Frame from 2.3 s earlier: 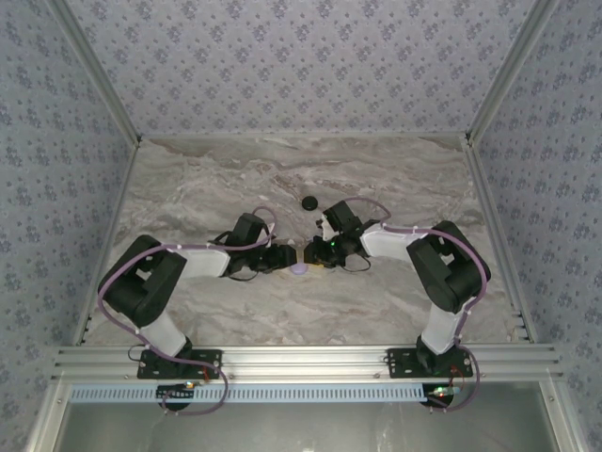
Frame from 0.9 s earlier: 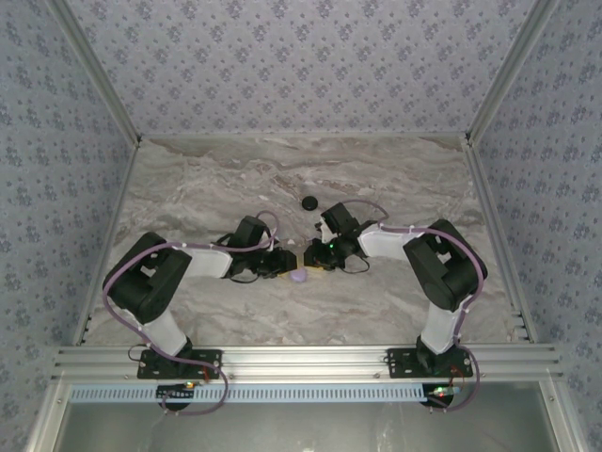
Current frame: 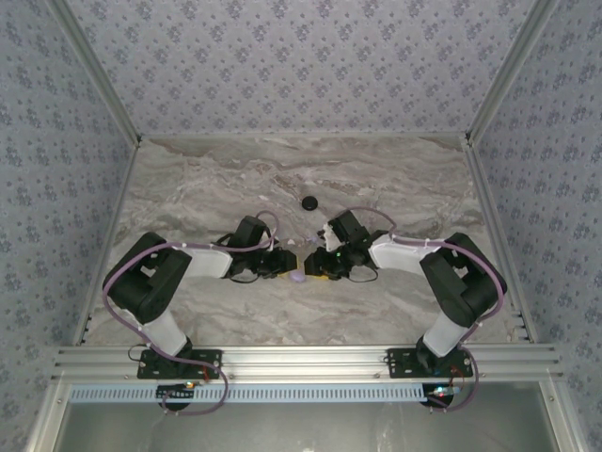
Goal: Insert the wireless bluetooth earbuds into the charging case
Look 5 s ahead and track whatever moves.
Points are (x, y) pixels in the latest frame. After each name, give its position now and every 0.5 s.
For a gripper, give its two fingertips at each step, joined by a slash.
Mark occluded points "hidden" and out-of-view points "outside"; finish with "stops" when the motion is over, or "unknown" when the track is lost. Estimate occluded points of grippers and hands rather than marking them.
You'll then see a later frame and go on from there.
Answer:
purple charging case: (297, 276) (297, 276) (296, 276) (296, 277) (297, 277) (300, 256) (306, 230) (310, 227) (311, 229) (311, 230) (317, 215)
robot's left gripper: (293, 270)/(298, 267) (293, 270)/(299, 267) (292, 270)/(299, 266) (291, 272)/(298, 269) (292, 273)/(297, 270) (290, 258)/(294, 255) (302, 222)/(305, 221) (306, 220)/(309, 220) (307, 222)/(310, 222) (308, 222)/(311, 222) (303, 216)/(311, 215)
robot's right gripper: (305, 273)/(313, 275) (301, 273)/(307, 275) (301, 272)/(306, 274) (301, 272)/(307, 273) (302, 269)/(308, 271) (325, 244)/(331, 247) (329, 227)/(337, 230) (322, 220)/(329, 222) (315, 222)/(320, 223) (314, 222)/(316, 223) (321, 211)/(323, 212)

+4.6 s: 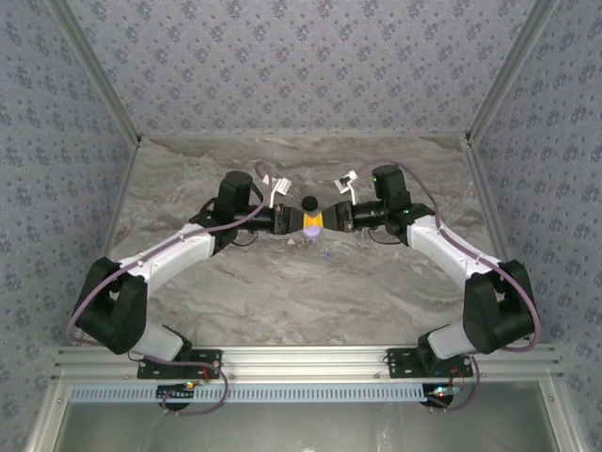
purple charging case: (311, 230) (319, 211) (321, 201) (316, 202) (311, 203) (307, 203) (306, 204) (306, 206) (306, 210) (306, 215) (307, 220)
robot's left gripper: (308, 222)/(311, 222) (299, 215)/(307, 214) (296, 213)/(304, 214) (298, 211)/(305, 211) (302, 211)/(307, 211) (305, 210)/(309, 210) (306, 211)/(310, 211) (308, 212)/(310, 212) (306, 214)/(309, 215) (306, 218)/(308, 222) (307, 222)/(309, 227)
robot's right gripper: (314, 222)/(316, 223) (323, 207)/(326, 208) (326, 196)/(329, 197) (319, 198)/(321, 198) (314, 200)/(317, 200) (312, 200)/(315, 200) (311, 201)/(313, 201) (310, 202)/(313, 202) (318, 210)/(325, 209) (324, 219)/(333, 217) (317, 221)/(327, 218)

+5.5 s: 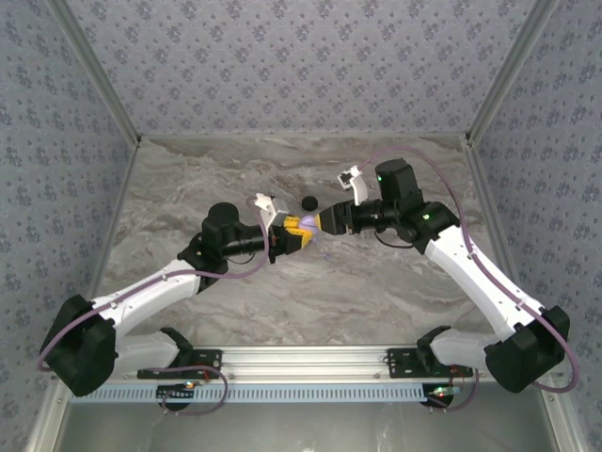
purple charging case: (308, 225) (307, 226) (307, 227) (299, 225) (293, 225) stops
robot's left gripper: (308, 228)/(310, 233) (309, 231)/(311, 236) (309, 232)/(311, 237) (296, 229)/(299, 235) (291, 230)/(294, 236) stops
robot's right gripper: (316, 221)/(326, 217) (317, 218)/(328, 215) (327, 211)/(341, 211) (332, 227)/(344, 229) (317, 241)/(320, 241) (317, 246)/(318, 246) (318, 250)/(318, 250) (319, 257)/(319, 257) (326, 260)/(327, 260) (319, 252)/(328, 249) (323, 254)/(333, 251)

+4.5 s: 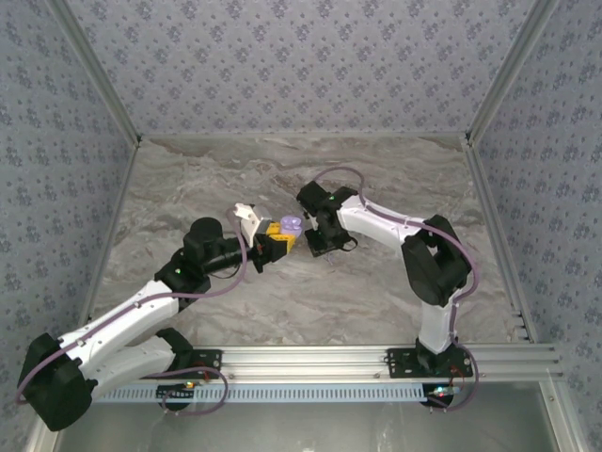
purple charging case: (291, 226) (291, 227) (292, 227) (292, 227) (292, 227) (293, 229) (298, 231) (302, 230) (306, 228) (309, 225) (311, 223)
purple earbud: (329, 258) (329, 258) (330, 258) (330, 259) (332, 259) (333, 259) (335, 255) (336, 240) (327, 225) (319, 211) (317, 213)
robot's left gripper: (289, 232)/(293, 237) (290, 232)/(294, 238) (291, 233)/(294, 238) (291, 233)/(294, 238) (291, 233)/(294, 238) (292, 234)/(296, 239) (297, 236)/(301, 239) (301, 234)/(305, 238) (307, 232)/(311, 235) (310, 231)/(313, 234) (312, 229)/(315, 232)
robot's right gripper: (319, 252)/(328, 249) (323, 254)/(333, 251) (325, 255)/(334, 253) (326, 256)/(334, 254) (328, 255)/(333, 254) (330, 254)/(334, 254) (336, 253)/(340, 254) (334, 229)/(337, 231) (328, 208)/(331, 209) (319, 203)/(321, 204) (316, 204)/(318, 205)

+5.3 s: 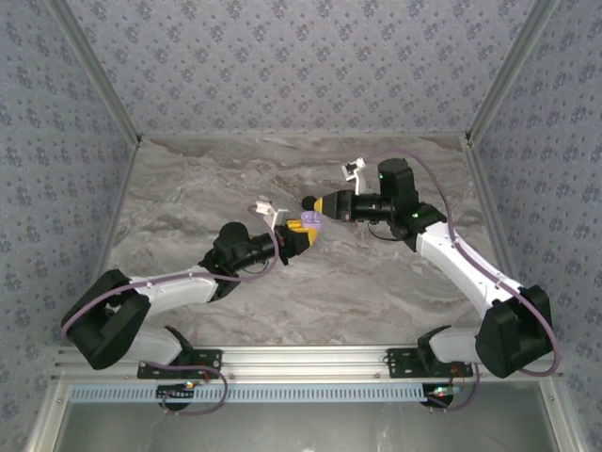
purple charging case: (311, 221) (312, 221) (312, 220) (310, 218) (310, 219) (308, 221) (303, 224) (293, 226) (286, 228) stops
purple earbud: (316, 214) (316, 214) (315, 215) (314, 215) (314, 218) (312, 221) (307, 223) (297, 225) (290, 227) stops
robot's left gripper: (312, 227)/(315, 230) (313, 226)/(316, 230) (313, 225)/(316, 229) (312, 224)/(315, 227) (312, 225)/(315, 228) (310, 225)/(313, 229) (305, 229)/(308, 233) (291, 232)/(295, 236) (285, 234)/(289, 238) stops
robot's right gripper: (316, 206)/(318, 206) (315, 206)/(317, 207) (315, 207)/(317, 207) (315, 208)/(317, 208) (313, 211)/(319, 212) (321, 214)/(330, 214) (332, 217)/(344, 218) (321, 233)/(328, 233) (305, 232)/(308, 232) stops

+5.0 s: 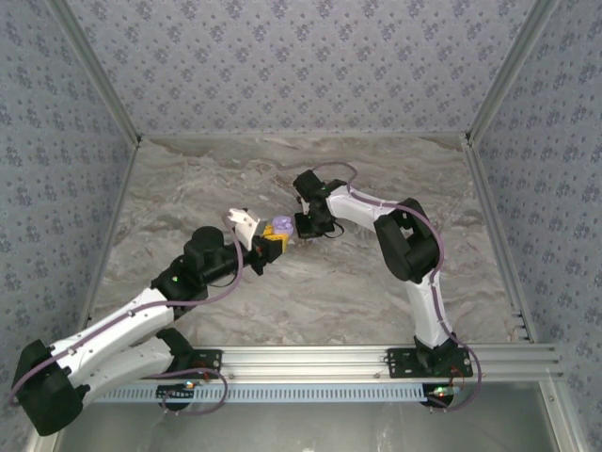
purple earbud: (311, 239) (314, 243) (317, 247) (320, 250) hidden hidden hidden (313, 247) stops
robot's right gripper: (306, 236)/(306, 236) (307, 241)/(308, 241) (311, 250)/(312, 249) (314, 246)/(316, 246) (322, 253)/(324, 253) (323, 254)/(324, 253) (319, 246)/(321, 246) (317, 242)/(321, 241) (308, 241)/(318, 239) stops

